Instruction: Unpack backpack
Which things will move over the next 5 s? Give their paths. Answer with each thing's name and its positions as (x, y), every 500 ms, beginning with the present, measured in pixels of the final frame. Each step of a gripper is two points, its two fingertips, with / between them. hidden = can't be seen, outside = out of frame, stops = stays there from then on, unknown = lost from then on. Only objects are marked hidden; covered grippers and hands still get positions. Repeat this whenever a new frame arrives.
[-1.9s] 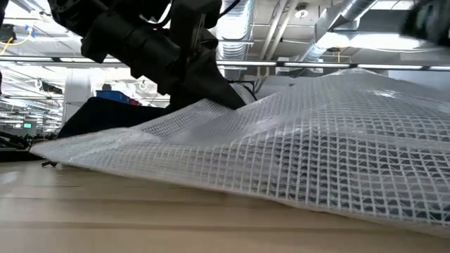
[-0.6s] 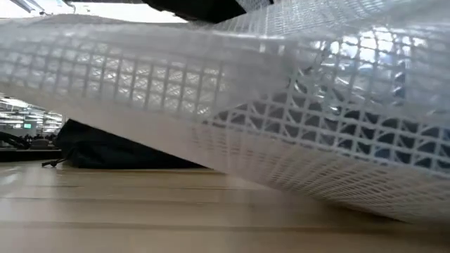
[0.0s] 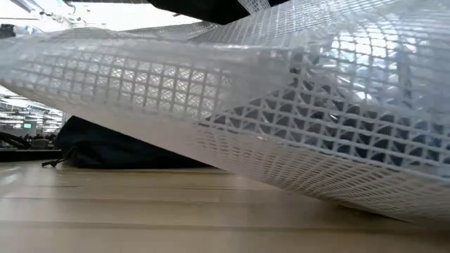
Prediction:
white mesh zipper pouch: (281, 105) (281, 104) (274, 110) (271, 110) (271, 107) (299, 81) (302, 81) (310, 78) (320, 74) (338, 69) (370, 63)
left gripper: (269, 32)/(273, 26) (263, 26)/(267, 21) (253, 44)/(259, 37) (252, 44)/(259, 37) (250, 41)/(267, 30) outside outside outside outside outside outside

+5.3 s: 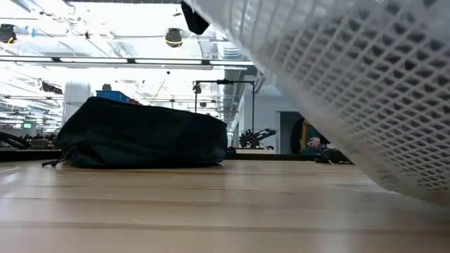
white mesh zipper pouch: (387, 63) (415, 56) (409, 62) (402, 69) (387, 74) (385, 79) (370, 75) (363, 73) (361, 71) (358, 71) (354, 74)

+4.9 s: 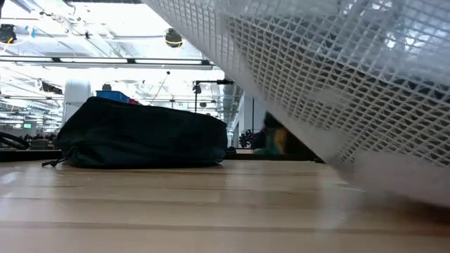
white mesh zipper pouch: (355, 74) (352, 75) (349, 77) (344, 84) (339, 93) (340, 97) (339, 96) (346, 80) (360, 66) (374, 61) (374, 63)

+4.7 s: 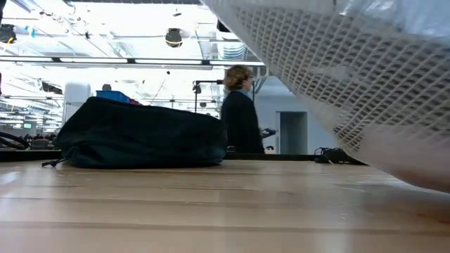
white mesh zipper pouch: (380, 60) (370, 65) (349, 84) (336, 94) (333, 93) (330, 91) (320, 84) (356, 96) (423, 120) (423, 131) (399, 154)

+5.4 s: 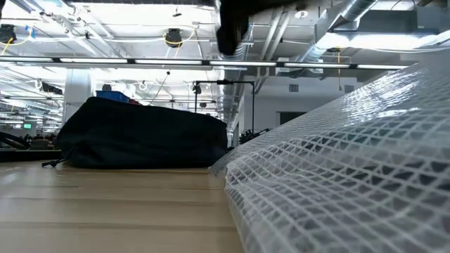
white mesh zipper pouch: (390, 165) (390, 165) (389, 165) (387, 165) (377, 150) (367, 135) (358, 124) (357, 128) (355, 133) (355, 134) (350, 138)
left gripper: outside outside (296, 56)/(288, 79) (307, 137)/(291, 144) (272, 141)/(260, 147) (238, 146)/(229, 149) (211, 149)/(204, 151) outside outside (142, 73)/(146, 69) (153, 63)/(152, 62)

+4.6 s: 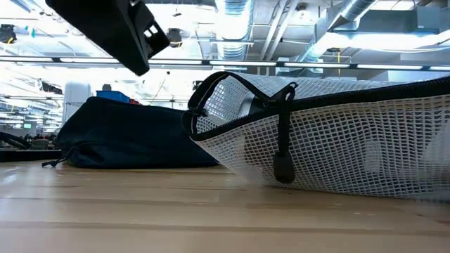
white mesh zipper pouch: (355, 134) (349, 139) (342, 140) (325, 108) (274, 80) (244, 87) (266, 86) (327, 90) (321, 87) (325, 86) (332, 90)
left gripper: (142, 73)/(146, 69) (155, 61)/(153, 61) (166, 51)/(159, 55) outside outside (105, 35)/(101, 32) (170, 92)/(164, 94) (196, 85)/(189, 91) (210, 64)/(195, 77) (229, 72)/(208, 88) (230, 65)/(219, 74)
right gripper: outside outside outside (380, 51)/(373, 46) (286, 17)/(281, 14) (257, 33)/(256, 28) (267, 32)/(265, 28) (297, 16)/(295, 12) (290, 19)/(287, 14) stops

